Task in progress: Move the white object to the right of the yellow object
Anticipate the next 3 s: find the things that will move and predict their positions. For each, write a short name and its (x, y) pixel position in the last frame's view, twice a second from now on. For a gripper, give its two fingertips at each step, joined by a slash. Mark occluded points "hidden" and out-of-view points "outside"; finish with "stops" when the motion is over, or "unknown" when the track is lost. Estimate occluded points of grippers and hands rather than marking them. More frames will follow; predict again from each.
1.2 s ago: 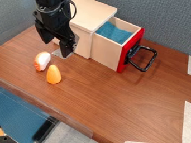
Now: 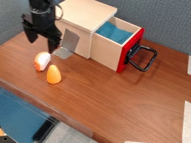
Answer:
white and orange sushi toy: (42, 61) (40, 60) (39, 58) (52, 53) (68, 62) (76, 91) (75, 98)
black robot gripper: (32, 42)/(51, 53) (26, 52)/(45, 60) (28, 59)/(44, 66) (44, 54)/(58, 61) (61, 62)/(74, 70) (69, 91)/(81, 100) (68, 97)/(80, 107)

